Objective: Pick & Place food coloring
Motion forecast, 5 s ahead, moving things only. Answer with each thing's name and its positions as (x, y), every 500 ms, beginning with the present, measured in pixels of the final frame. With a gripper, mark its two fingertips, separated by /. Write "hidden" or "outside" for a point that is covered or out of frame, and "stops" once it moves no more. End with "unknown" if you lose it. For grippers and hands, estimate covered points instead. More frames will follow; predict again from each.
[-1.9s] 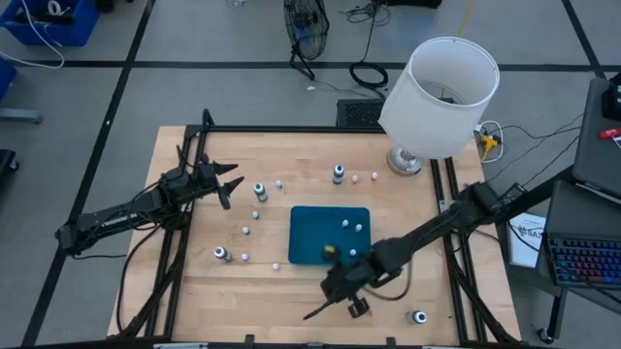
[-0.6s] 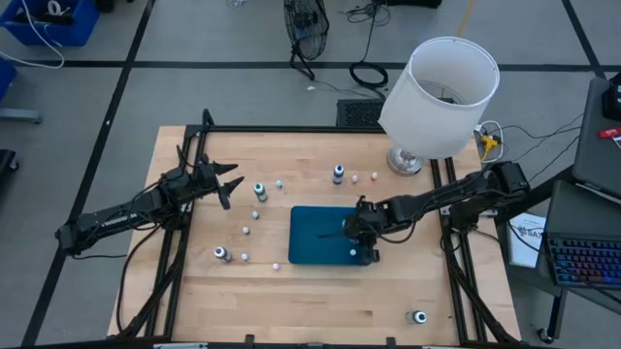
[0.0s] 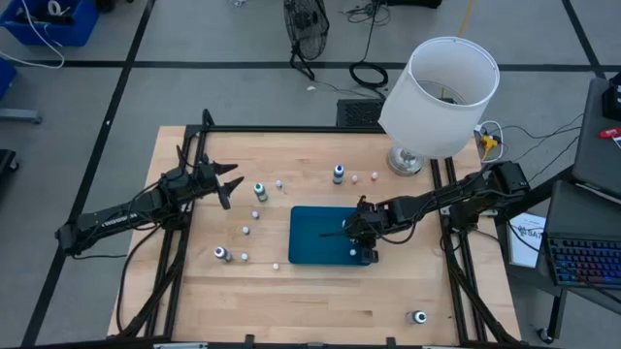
teal food coloring bottle: (416, 317) (416, 317) (416, 317) hidden hidden hidden hidden hidden (370, 292) (339, 274) hidden
robot's right gripper: (352, 240)/(352, 234) (349, 239)/(348, 233) (373, 280)/(373, 277) (421, 294)/(422, 292) (418, 315)/(426, 303) (416, 319)/(425, 309) (414, 325)/(421, 317) (414, 324)/(421, 316) (385, 303)/(387, 294) (352, 276)/(351, 265) (345, 210)/(344, 201)

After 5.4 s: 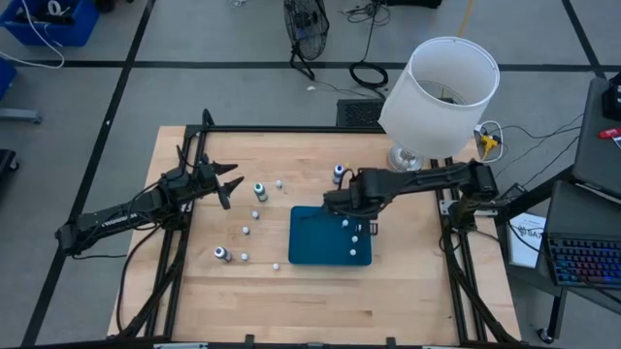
robot's right gripper: (368, 204)/(368, 196) (373, 206)/(373, 198) (372, 207)/(372, 198) (365, 209)/(365, 201) (362, 211)/(362, 202) (362, 211)/(363, 203) (365, 212)/(365, 203) (366, 214)/(366, 206) (362, 218)/(363, 205) (364, 214)/(366, 200) (365, 185)/(369, 172)

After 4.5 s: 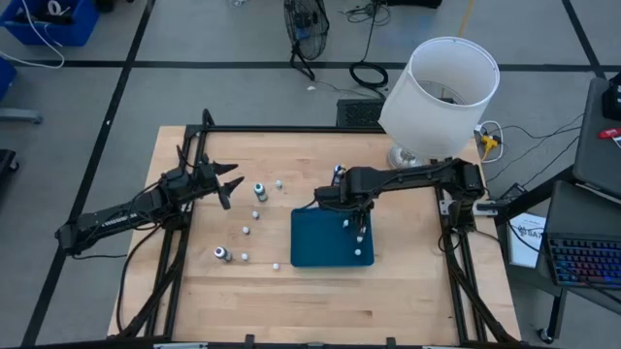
lamp with white shade: (439, 104) (439, 104) (449, 97) (440, 103) stops
robot's right gripper: (364, 214)/(366, 200) (365, 185)/(369, 172) (366, 161)/(372, 151) (365, 167)/(369, 158) (370, 178)/(376, 172) (373, 174)/(380, 168) (367, 176)/(374, 170) (369, 173)/(375, 167) (371, 173)/(374, 169) (370, 173)/(371, 172) (368, 175)/(370, 174)

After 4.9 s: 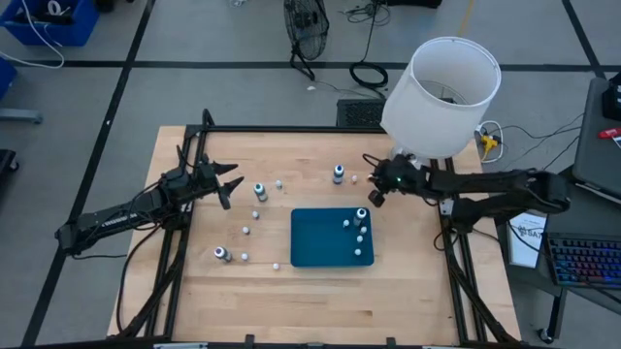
small white cap: (371, 176) (347, 195) (324, 213) hidden hidden hidden (313, 251) stops
robot's right gripper: (368, 174)/(369, 173) (364, 181)/(365, 179) (330, 203)/(330, 201) (307, 240)/(307, 238) (310, 249)/(311, 246) (312, 249)/(313, 246) (310, 254)/(311, 246) (321, 225)/(323, 217) (345, 178)/(352, 165) (352, 179)/(357, 169) (350, 182)/(355, 172)

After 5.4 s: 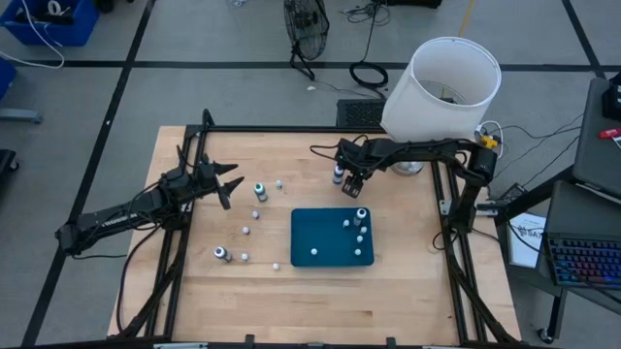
small white cap: hidden hidden hidden hidden (339, 224) hidden hidden hidden hidden (342, 244) (342, 244)
robot's right gripper: (351, 179)/(356, 170) (352, 178)/(355, 172) (350, 182)/(351, 180) (346, 181)/(347, 179) (340, 219)/(341, 217) (345, 236)/(345, 234) (342, 241)/(343, 239) (340, 246)/(341, 240) (339, 245)/(340, 238) (330, 207)/(332, 199) (334, 171)/(341, 158)

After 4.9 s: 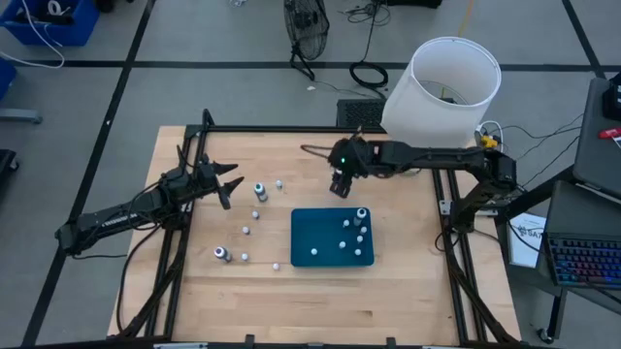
blue food coloring bottle: (338, 174) (338, 174) (338, 174) (331, 189) (324, 203) (332, 216) stops
robot's right gripper: (333, 174)/(339, 161) (333, 172)/(340, 161) (333, 173)/(338, 164) (329, 173)/(332, 167) (324, 200)/(325, 192) (330, 217)/(331, 209) (332, 218)/(333, 211) (328, 220)/(331, 208) (329, 214)/(333, 198) (370, 189)/(372, 173) (395, 203)/(395, 187)

